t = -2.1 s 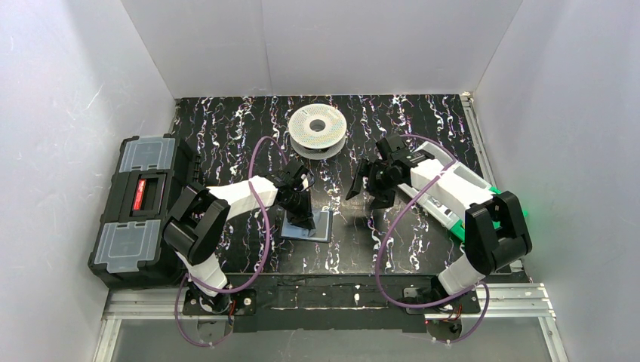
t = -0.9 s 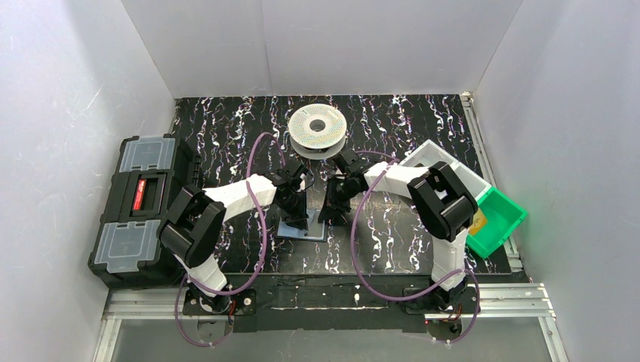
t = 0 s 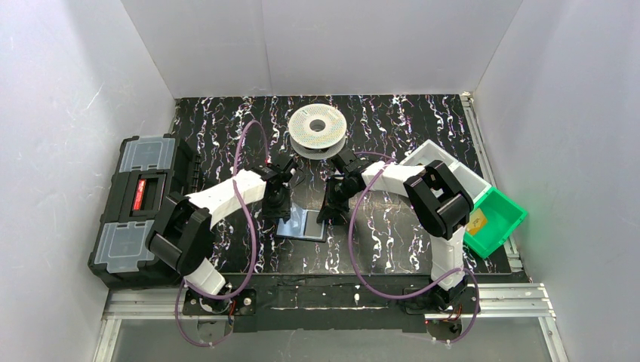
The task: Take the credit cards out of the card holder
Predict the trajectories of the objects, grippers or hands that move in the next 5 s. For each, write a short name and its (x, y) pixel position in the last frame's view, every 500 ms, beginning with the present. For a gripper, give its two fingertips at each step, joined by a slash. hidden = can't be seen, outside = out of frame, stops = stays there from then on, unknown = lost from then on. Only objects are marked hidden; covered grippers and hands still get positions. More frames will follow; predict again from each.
robot's left gripper: (276, 222)/(283, 222) (297, 200)/(303, 200) (300, 220)/(302, 220) (287, 222)/(288, 222) (289, 223)/(291, 223) (276, 230)/(277, 230) (297, 207)/(299, 207) (306, 223)/(309, 222) (304, 226)/(308, 225) stops

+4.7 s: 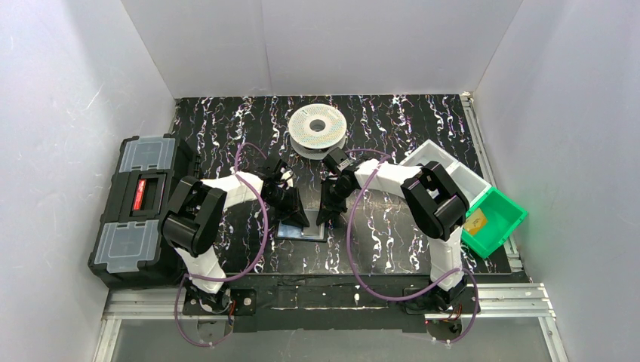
black credit card: (312, 225) (311, 225) (310, 225) (309, 224) (308, 224) (302, 222) (296, 221) (292, 214) (301, 194) (311, 176) (314, 180)
robot's left gripper: (306, 226)/(309, 225) (303, 228)/(306, 226) (302, 228)/(304, 226) (303, 226)/(303, 226) (299, 226)/(300, 225) (300, 225)/(300, 225) (287, 219)/(287, 219) (287, 211)/(287, 211) (298, 181)/(298, 181) (303, 173)/(303, 173) (304, 178)/(304, 178)
robot's right gripper: (317, 222)/(319, 223) (316, 224)/(317, 224) (316, 224)/(317, 225) (317, 224)/(317, 225) (317, 224)/(317, 224) (317, 224)/(317, 224) (317, 224)/(317, 224) (314, 218)/(322, 221) (310, 186)/(323, 199) (313, 169)/(317, 180) (315, 176)/(315, 176)

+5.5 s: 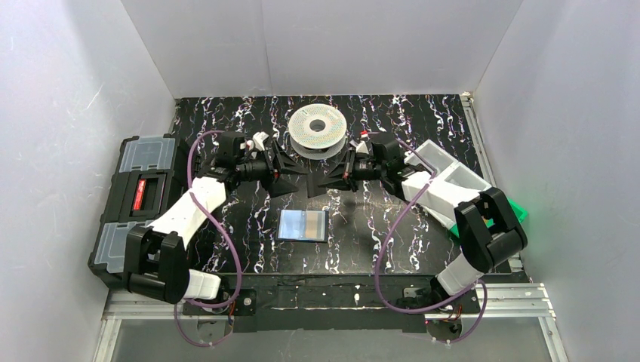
black credit card: (316, 184) (361, 178) (412, 175) (417, 174) (418, 176) (418, 176) (418, 176) hidden hidden hidden hidden
robot's left gripper: (298, 187)/(307, 173) (287, 198)/(306, 185) (286, 202)/(306, 192) (286, 202)/(306, 193) (287, 204)/(307, 194) (288, 206)/(309, 198) (289, 211)/(311, 204) (297, 225)/(321, 226) (309, 227)/(322, 231) (306, 231)/(319, 235) (309, 232)/(311, 233)
robot's right gripper: (319, 183)/(319, 183) (367, 177)/(367, 177) (421, 174)/(421, 174) (429, 172)/(429, 172) (425, 162)/(430, 173) (422, 155)/(433, 179) (412, 153)/(426, 176) (389, 164)/(407, 184) (377, 180)/(396, 199) (372, 184)/(391, 203) (364, 189)/(384, 206)

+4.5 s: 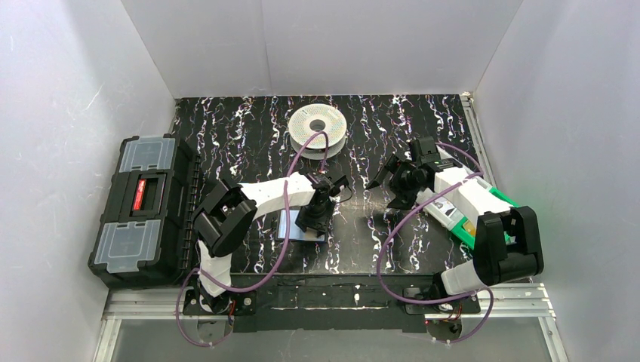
open card holder with blue sleeves: (303, 226) (303, 226) (303, 226) (303, 226) (303, 226) (303, 226) (313, 222) (320, 220) stops
orange credit card with black stripe: (315, 226) (315, 226) (315, 226) (315, 226) (315, 226) (315, 226) (325, 223) (332, 221) stops
robot's left gripper: (307, 231)/(317, 235) (309, 232)/(309, 232) (310, 233)/(310, 233) (311, 233)/(311, 233) (311, 233)/(311, 233) (311, 233)/(311, 233) (307, 232)/(312, 231) (302, 229)/(304, 228) (298, 222)/(300, 222) (297, 221)/(300, 221) (307, 217)/(310, 217)
robot's right gripper: (368, 187)/(387, 205) (359, 193)/(380, 209) (334, 207)/(347, 216) (319, 215)/(325, 218) (318, 218)/(323, 221) (318, 220)/(319, 220) (332, 216)/(332, 216) (331, 212)/(333, 212) (308, 208)/(319, 213) (301, 208)/(313, 215) (313, 188)/(326, 195)

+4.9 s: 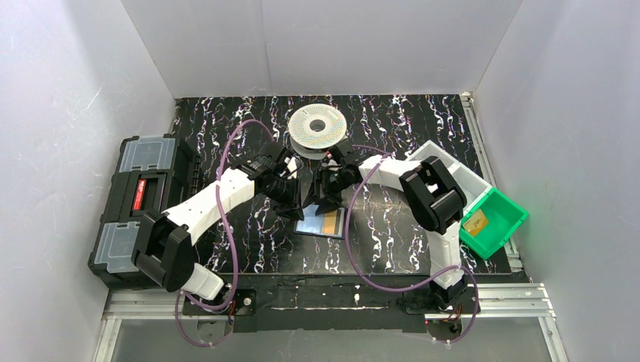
orange credit card with black stripe: (332, 222) (332, 222) (332, 222) (331, 222) (331, 222) (329, 222) (326, 222) (325, 222) (320, 222) (313, 223) (311, 223)
robot's left gripper: (300, 219)/(303, 219) (316, 216)/(320, 215) (322, 220)/(327, 219) (323, 223)/(327, 222) (325, 224)/(329, 223) (323, 227)/(325, 226) (321, 225)/(322, 224) (319, 223)/(320, 221) (319, 221)/(319, 221) (309, 224)/(309, 224) (303, 225)/(303, 225)
robot's right gripper: (303, 205)/(315, 213) (329, 198)/(338, 203) (340, 215)/(343, 216) (342, 221)/(343, 221) (340, 221)/(341, 221) (337, 221)/(338, 222) (335, 222)/(336, 222) stops

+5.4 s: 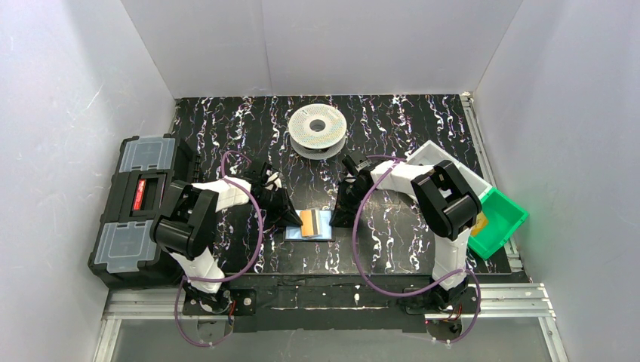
orange credit card with black stripe: (310, 223) (312, 223) (314, 223) (313, 223) (309, 222) (300, 221) (292, 217) (305, 193) (318, 169) (324, 172) (330, 177)
robot's left gripper: (300, 225)/(302, 224) (304, 223)/(306, 222) (306, 223)/(308, 221) (311, 225)/(312, 224) (302, 222)/(302, 222) (294, 221)/(294, 221) (289, 213)/(289, 213) (307, 182)/(307, 182) (314, 168)/(314, 168) (314, 175)/(316, 172) (303, 181)/(317, 169)
robot's right gripper: (331, 223)/(332, 223) (331, 223)/(332, 223) (331, 223)/(332, 223) (331, 223)/(332, 223) (331, 223)/(331, 223) (331, 223)/(332, 223) (328, 217)/(335, 220) (318, 178)/(332, 188) (320, 169)/(326, 174) (323, 172)/(323, 172) (337, 183)/(337, 183)

